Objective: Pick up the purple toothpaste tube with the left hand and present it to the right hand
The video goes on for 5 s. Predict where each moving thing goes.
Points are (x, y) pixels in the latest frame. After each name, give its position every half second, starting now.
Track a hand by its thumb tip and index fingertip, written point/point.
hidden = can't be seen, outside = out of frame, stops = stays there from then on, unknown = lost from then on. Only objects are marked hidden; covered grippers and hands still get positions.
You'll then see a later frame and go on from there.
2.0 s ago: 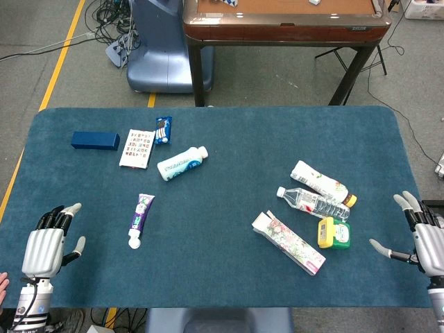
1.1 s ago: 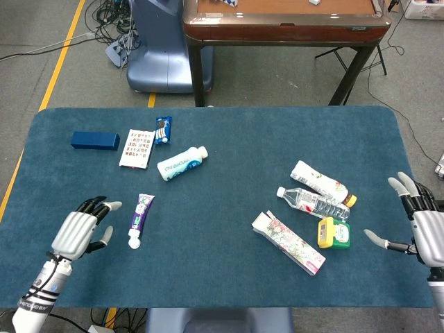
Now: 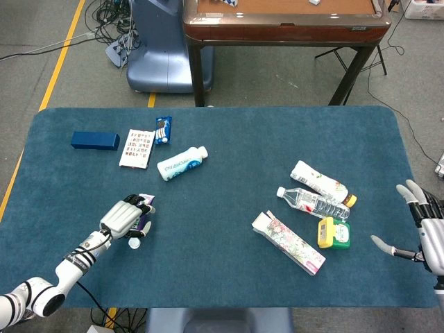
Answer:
purple toothpaste tube: (140, 220) (129, 215) (118, 211) (119, 211) (120, 209) (121, 208) (121, 209) (121, 210) (121, 209) (121, 209) (127, 209)
left robot hand: (150, 222)/(154, 210) (137, 215)/(139, 203) (122, 214)/(127, 200) (122, 222)/(133, 201) (127, 219)/(140, 201) (131, 215)/(144, 193) (119, 219)/(131, 197) (117, 218)/(126, 198) (118, 215)/(125, 199) (117, 214)/(123, 200) (123, 215)/(124, 204)
right robot hand: (372, 237)/(398, 186) (372, 237)/(398, 186) (370, 237)/(396, 186) (371, 239)/(398, 188) (373, 240)/(399, 189) (374, 241)/(401, 190) (372, 241)/(399, 190) (374, 242)/(401, 191) (376, 243)/(403, 192) (376, 243)/(402, 192) (366, 243)/(388, 190)

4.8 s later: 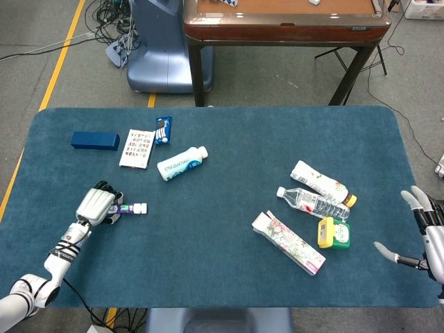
purple toothpaste tube: (123, 209) (134, 210) (149, 214) (176, 223) (186, 224) (192, 225) stops
left robot hand: (119, 214)/(121, 203) (130, 216)/(129, 206) (145, 221)/(142, 213) (171, 230)/(167, 221) (182, 232)/(178, 222) (187, 233)/(184, 223) (192, 236)/(190, 225) (192, 236)/(191, 224) (191, 235)/(191, 223) (189, 235)/(191, 223) (188, 234)/(189, 223)
right robot hand: (375, 243)/(402, 191) (351, 242)/(369, 188) (321, 242)/(327, 185) (272, 239)/(263, 185) (232, 236)/(218, 186) (205, 234)/(192, 184) (189, 233)/(175, 183) (181, 235)/(168, 186) (175, 237)/(164, 188) (170, 238)/(160, 190) (168, 239)/(159, 191)

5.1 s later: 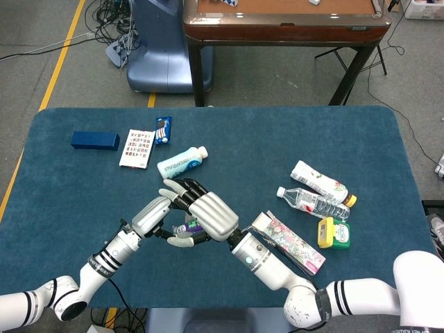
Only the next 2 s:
purple toothpaste tube: (195, 225) (194, 225) (184, 223) (170, 224) (169, 225)
left robot hand: (187, 234)/(189, 223) (187, 234)/(188, 223) (178, 230)/(176, 220) (161, 225)/(162, 215) (154, 217)/(164, 198)
right robot hand: (168, 239)/(159, 191) (168, 241)/(159, 191) (194, 228)/(185, 176) (227, 215)/(222, 164) (248, 207)/(246, 157)

